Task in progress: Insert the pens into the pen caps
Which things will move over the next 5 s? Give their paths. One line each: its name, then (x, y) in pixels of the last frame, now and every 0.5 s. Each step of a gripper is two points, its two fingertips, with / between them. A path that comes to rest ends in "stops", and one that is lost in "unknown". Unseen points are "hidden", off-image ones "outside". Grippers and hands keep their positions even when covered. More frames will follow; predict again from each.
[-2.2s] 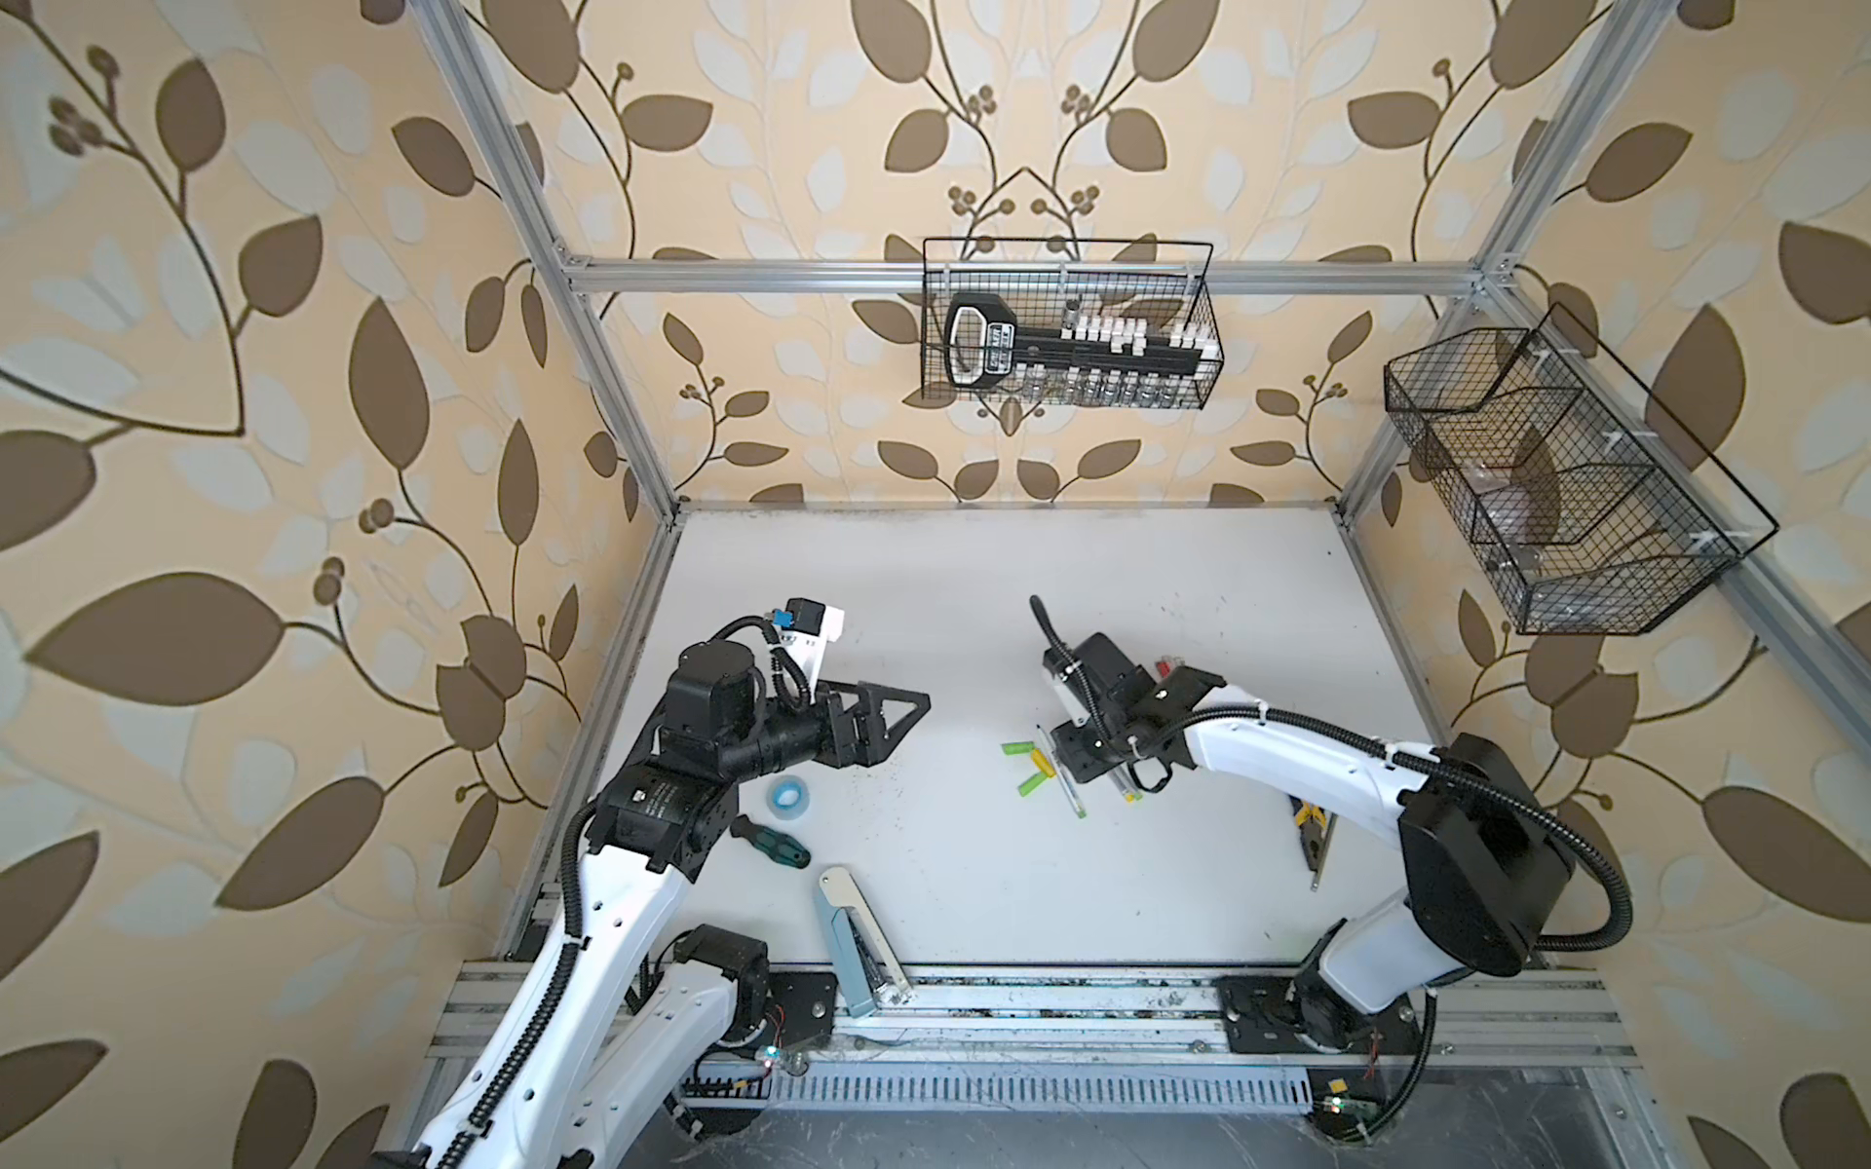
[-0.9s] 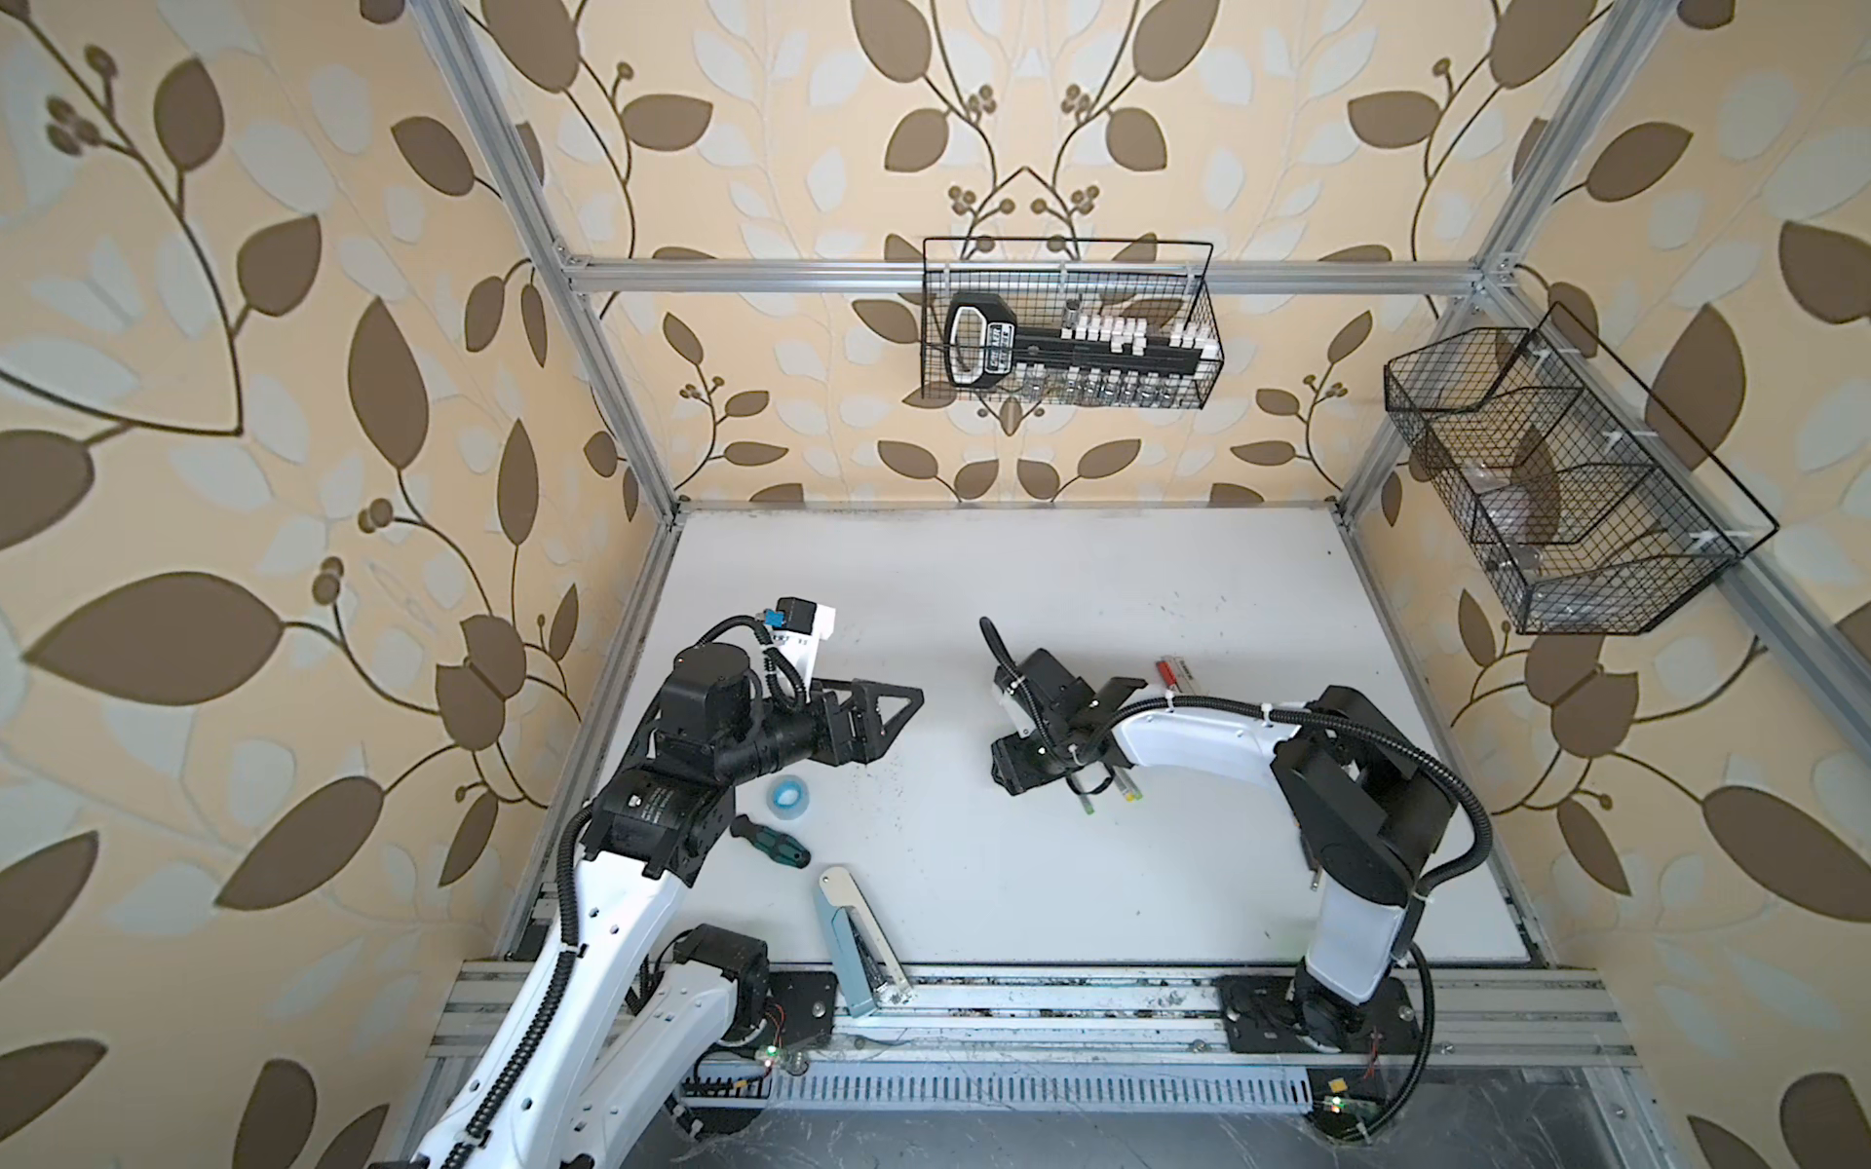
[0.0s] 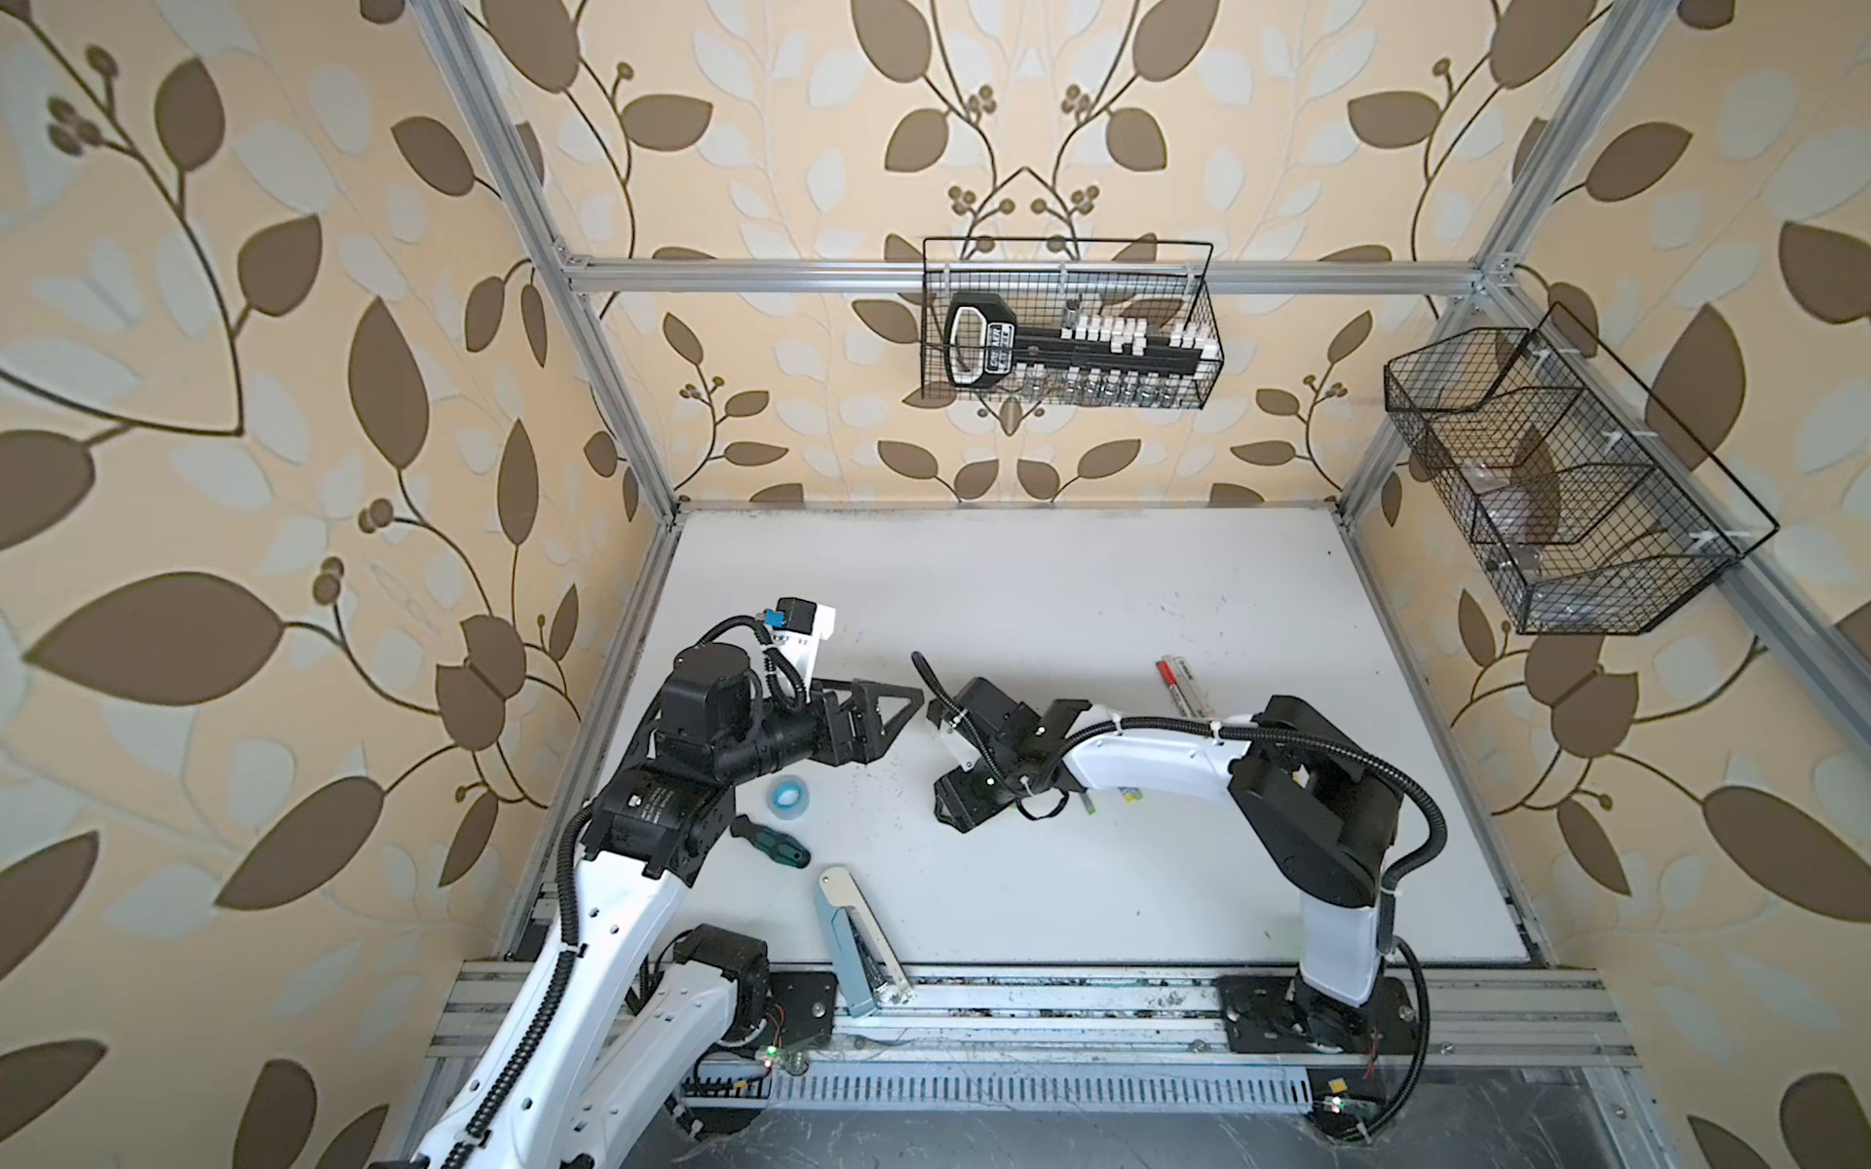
green pen cap: hidden (1006, 798) hidden hidden hidden hidden hidden hidden (1003, 731) (979, 743) (955, 750)
robot's left gripper: (865, 689)/(919, 696) (865, 689)/(919, 696) (864, 688)/(918, 694) (865, 689)/(919, 694) (865, 689)/(919, 694) (865, 689)/(919, 694) (865, 689)/(919, 694) (868, 690)/(920, 696) (897, 694)/(934, 701) (930, 708)/(948, 714) (943, 722)/(954, 726)
robot's right gripper: (939, 816)/(972, 795) (957, 789)/(992, 772) (964, 834)/(998, 811) (1011, 847)/(1047, 827) (1023, 830)/(1059, 811) (1018, 821)/(1036, 810) (1025, 824)/(1034, 818) (1028, 819)/(1032, 816) (1002, 741)/(1006, 738) (981, 747)/(984, 743) (954, 757)/(957, 753)

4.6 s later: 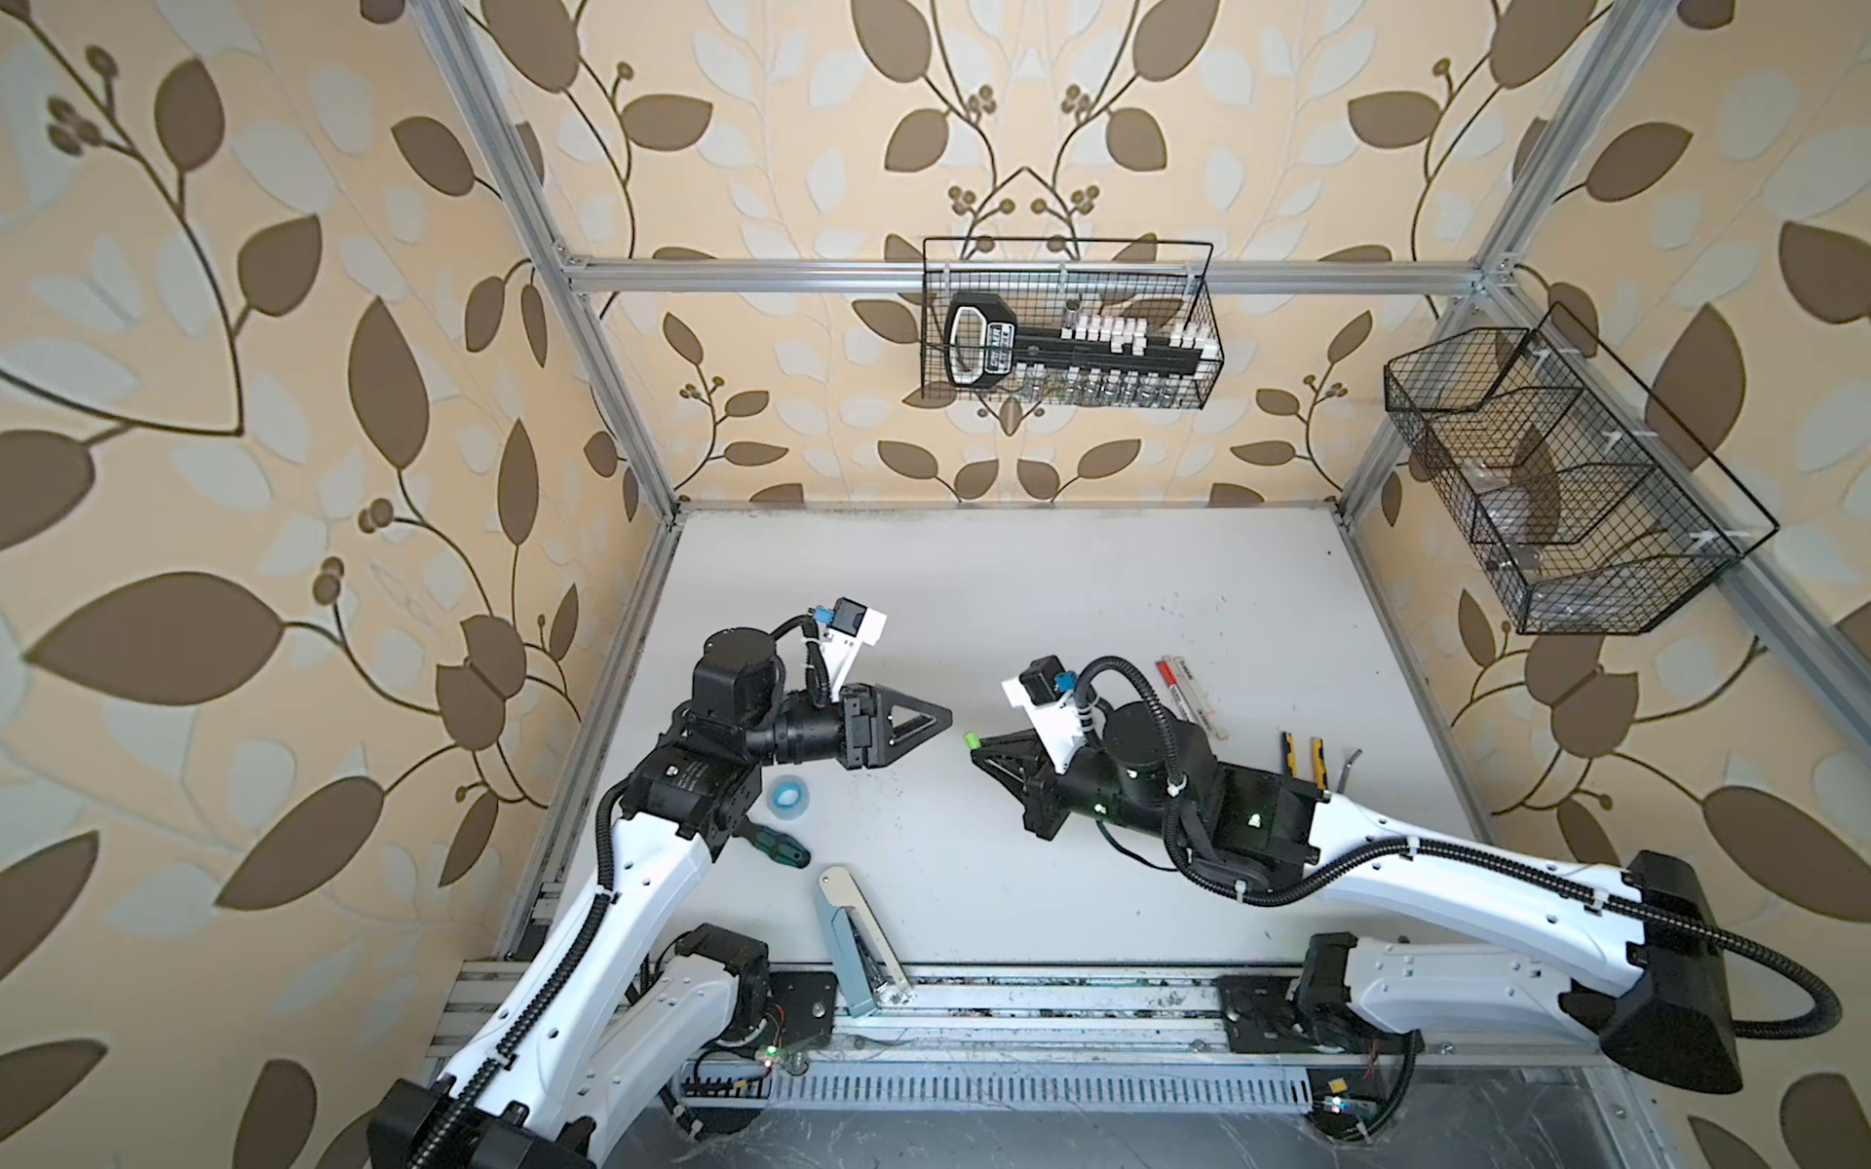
green pen cap: (973, 745) (950, 751) (947, 742) (924, 732) (909, 722) (910, 722) (912, 722) (914, 722) (925, 725) (935, 727) (939, 732)
white pen with green end: hidden hidden hidden (1064, 766) (1064, 766) (1060, 762) (1053, 755) (1046, 748) (1009, 772) (981, 793) (984, 788)
robot's left gripper: (934, 711)/(949, 717) (945, 723)/(954, 727) (950, 729)/(953, 731) (933, 723)/(938, 725) (904, 706)/(910, 707) (903, 706)/(909, 707) (903, 706)/(909, 707) (904, 707)/(910, 708) (918, 704)/(923, 706) (930, 706)/(934, 708) (935, 710)/(938, 711)
robot's right gripper: (975, 755)/(978, 751) (950, 758)/(953, 755) (946, 749)/(950, 745) (975, 748)/(995, 733) (1082, 796)/(1107, 788) (1075, 799)/(1098, 789) (1062, 783)/(1077, 777) (1071, 767)/(1074, 765) (999, 809)/(1001, 806) stops

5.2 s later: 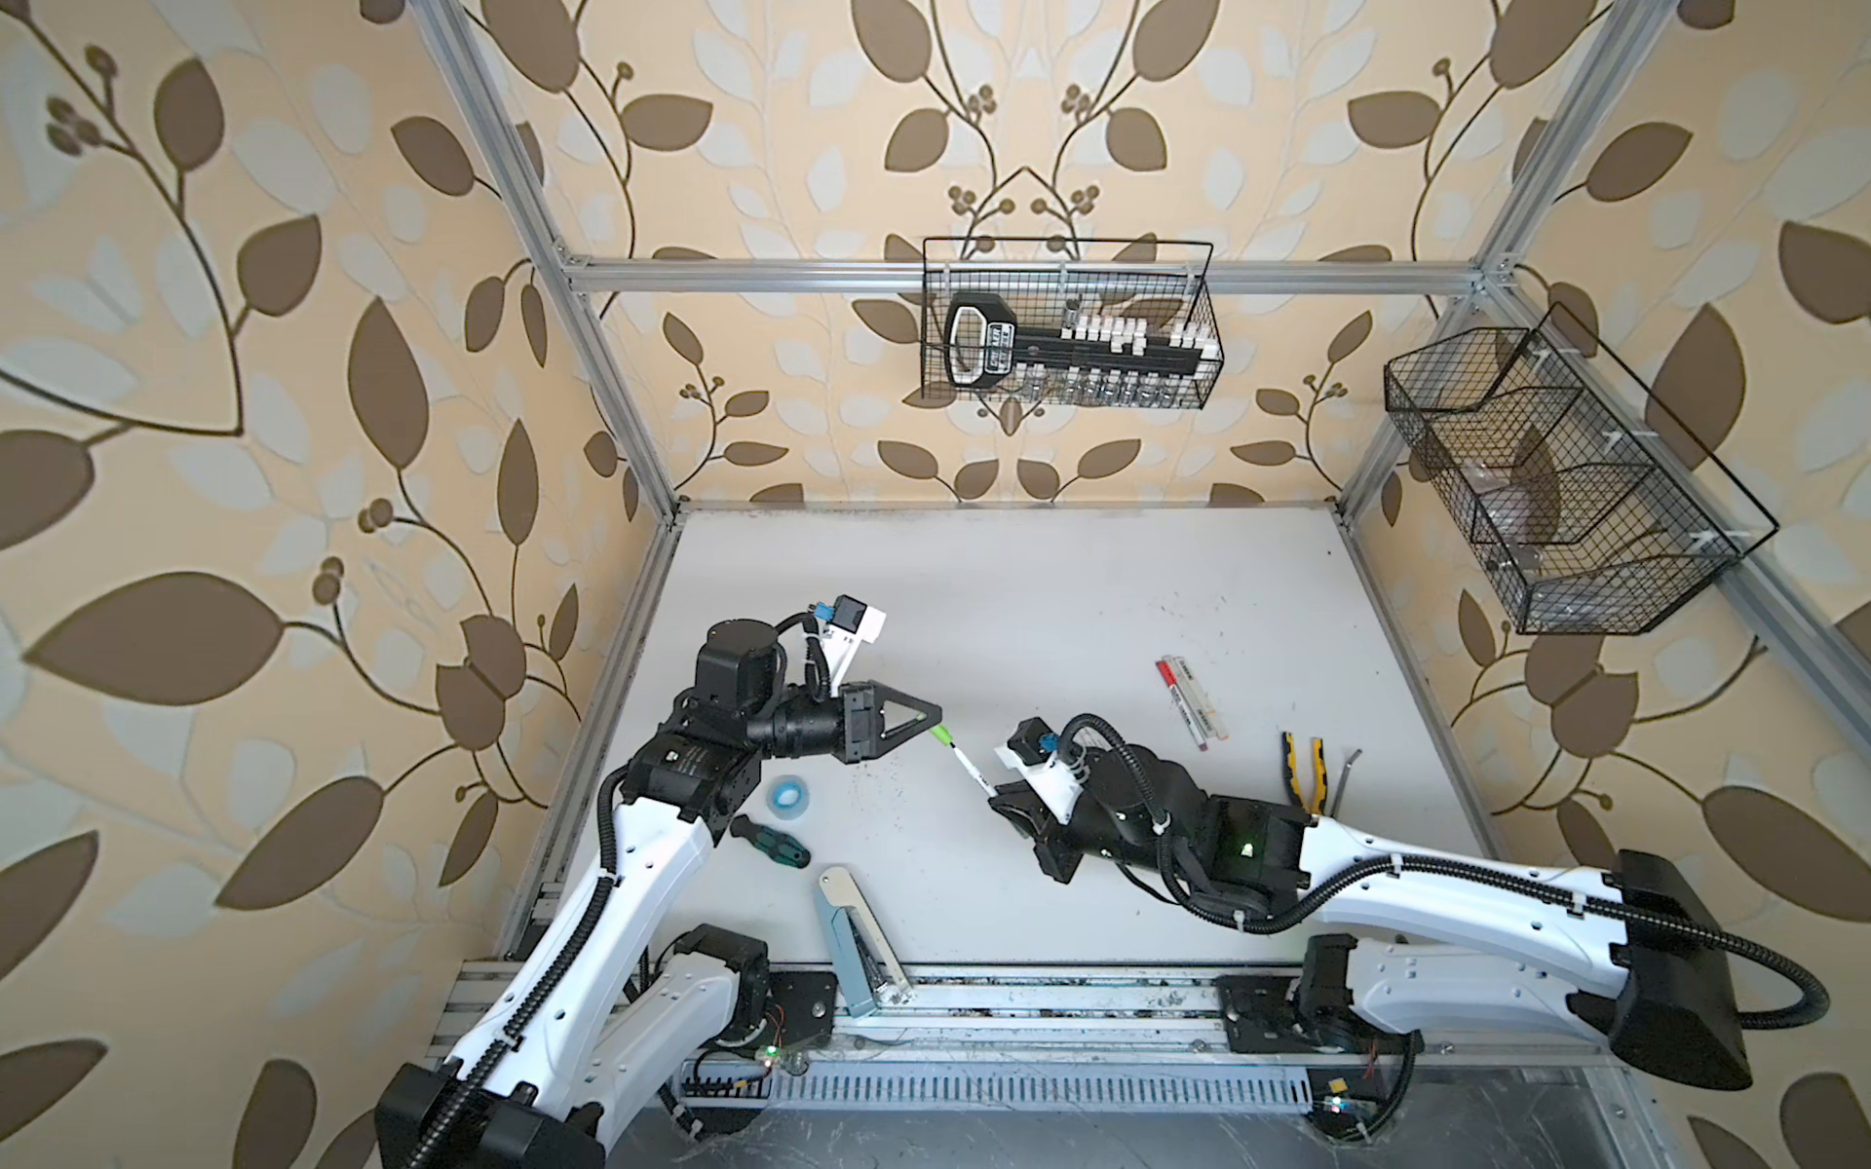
white pen with green end: (985, 786) (985, 786) (988, 789) (979, 766) (990, 789) (991, 799) (988, 800) (987, 796) (983, 787) (971, 767) (958, 754)
robot's right gripper: (993, 802)/(995, 798) (993, 802)/(994, 798) (995, 803)/(997, 800) (984, 778)/(986, 775) (998, 803)/(1001, 799) (1003, 821)/(1005, 817) (998, 817)/(1000, 814) (999, 809)/(1001, 806) (985, 796)/(987, 792) (967, 776)/(969, 773) (951, 773)/(957, 764)

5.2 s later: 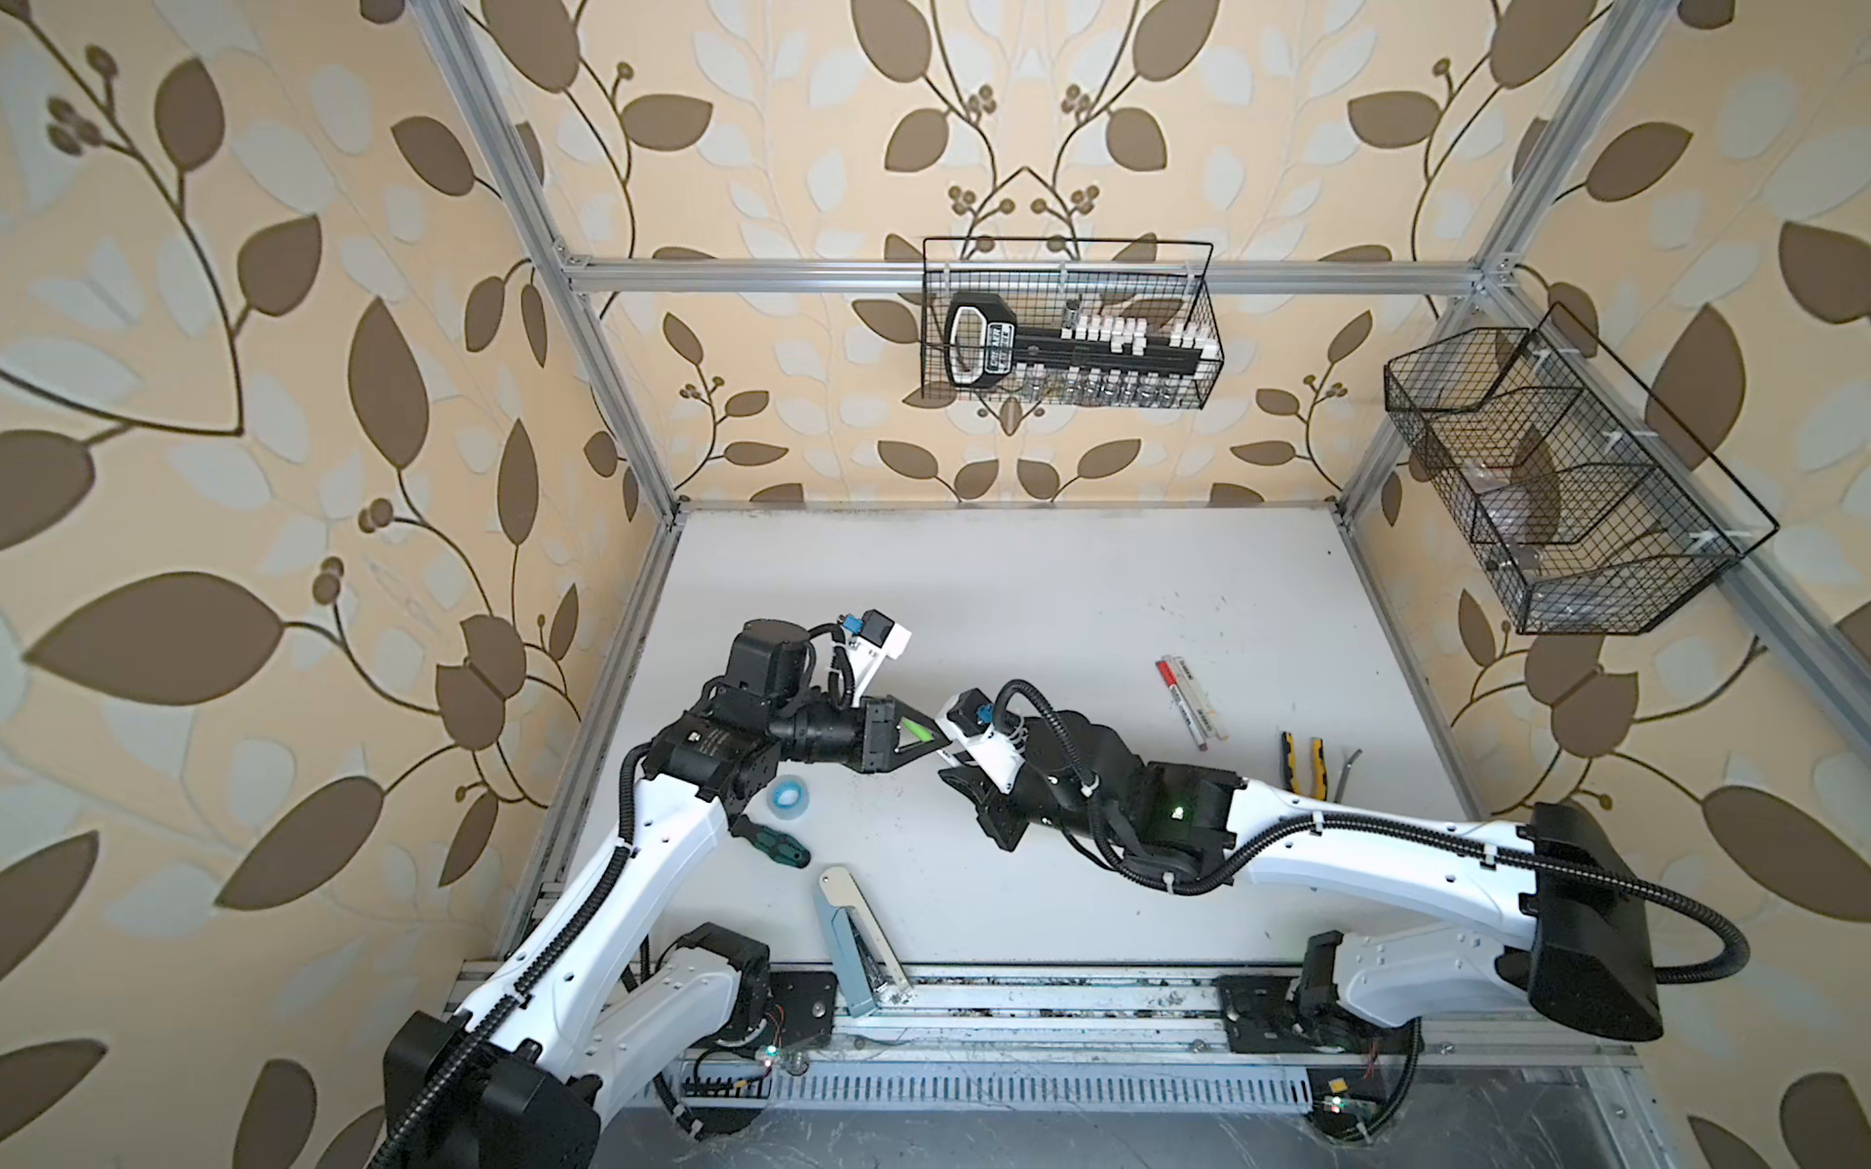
green pen cap: (915, 731) (909, 725) (920, 723) (921, 711) (920, 710) (998, 713) hidden hidden hidden hidden (1161, 687)
white pen with green end: (956, 754) (950, 751) (954, 755) (951, 746) (952, 745) (1023, 750) hidden hidden hidden hidden (1181, 716)
robot's left gripper: (946, 733)/(950, 734) (926, 721)/(946, 725) (921, 704)/(925, 704) (921, 686)/(924, 687) (917, 679)/(921, 680) (896, 698)/(938, 701) stops
robot's right gripper: (941, 775)/(948, 764) (941, 773)/(945, 767) (941, 774)/(944, 768) (935, 748)/(939, 742) (928, 746)/(932, 741) (1009, 784)/(1013, 780) (1144, 726)/(1150, 724) (1168, 729)/(1183, 723) (1138, 727)/(1162, 718) (1088, 776)/(1111, 766) (1054, 786)/(1076, 773)

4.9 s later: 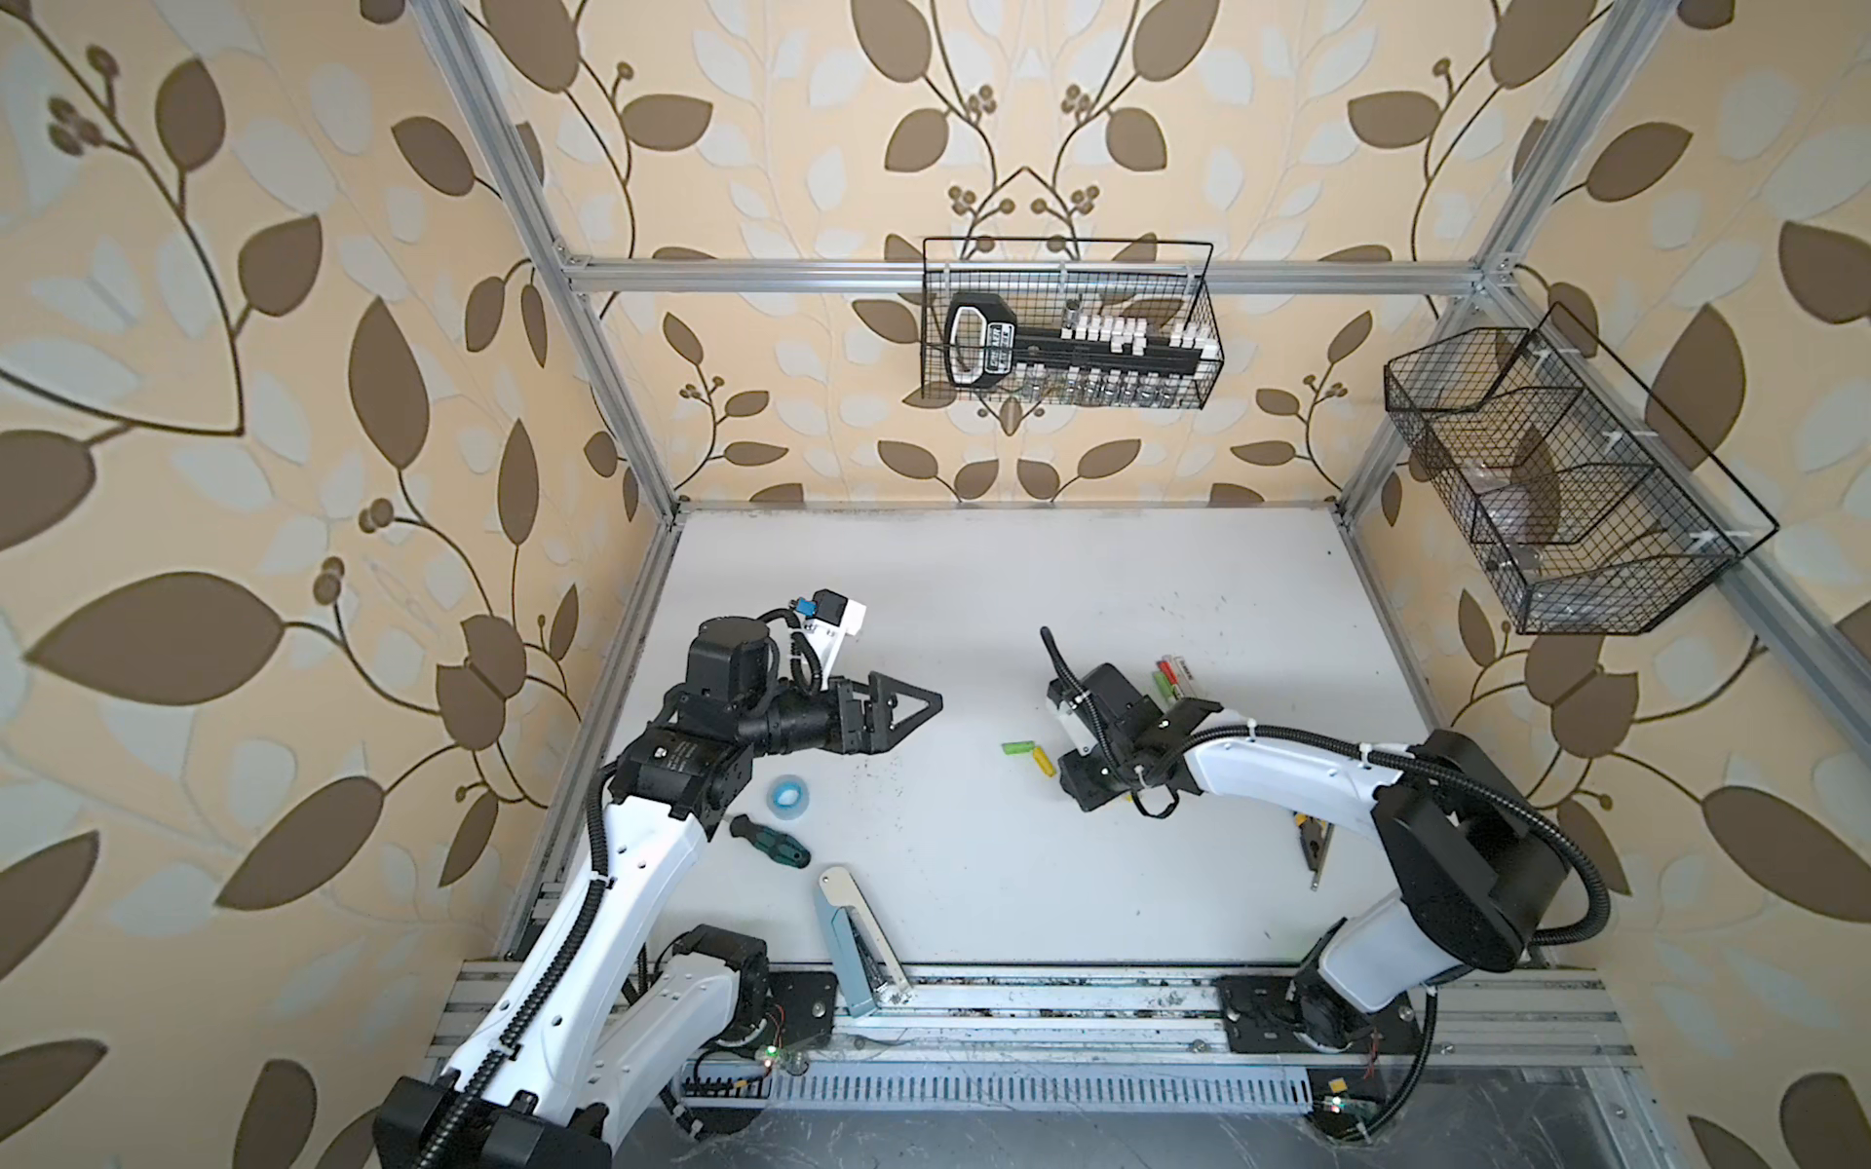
yellow pen cap: (1044, 763) hidden hidden (998, 721) (957, 727) (940, 738) (937, 738) (925, 735) stops
robot's left gripper: (896, 698)/(938, 701) (896, 698)/(939, 701) (897, 698)/(939, 701) (910, 698)/(943, 703) (930, 708)/(948, 713) (939, 714)/(946, 717) (940, 717)/(943, 718) (920, 713)/(924, 714) stops
robot's right gripper: (1064, 785)/(1086, 773) (1034, 776)/(1049, 768) (1038, 775)/(1043, 773) (1005, 731)/(1009, 728) (962, 747)/(965, 744) (943, 753)/(946, 748) (939, 752)/(947, 741) (1001, 746)/(1053, 722) (1081, 784)/(1132, 772) (1100, 793)/(1126, 786) (1101, 793)/(1120, 787)

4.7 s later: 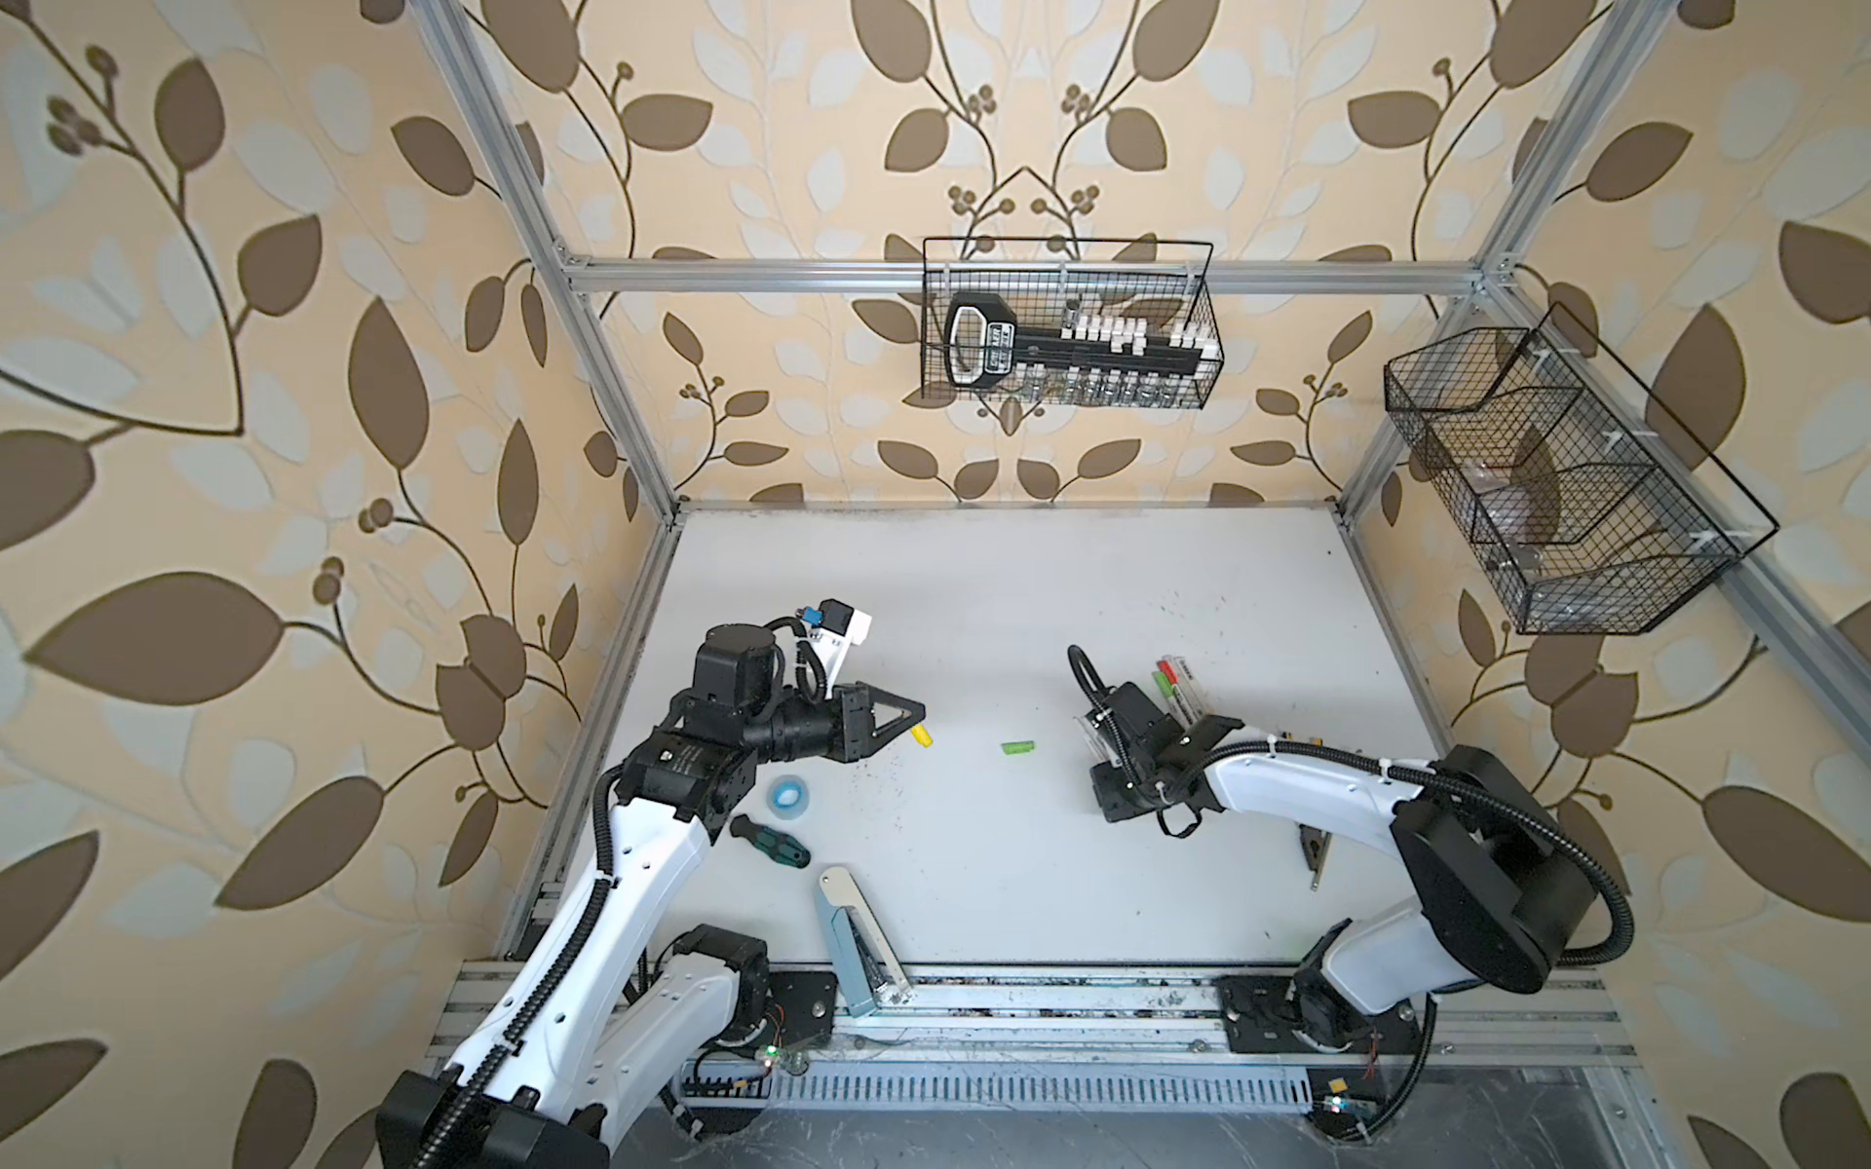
white pen with yellow end: (1111, 763) hidden (1082, 760) (1026, 766) (1000, 789) (988, 795) stops
robot's right gripper: (1102, 796)/(1127, 789) (1094, 783)/(1108, 778) (1076, 761)/(1080, 760) (1029, 776)/(1032, 774) (1007, 806)/(1009, 803) (995, 812)/(996, 809) stops

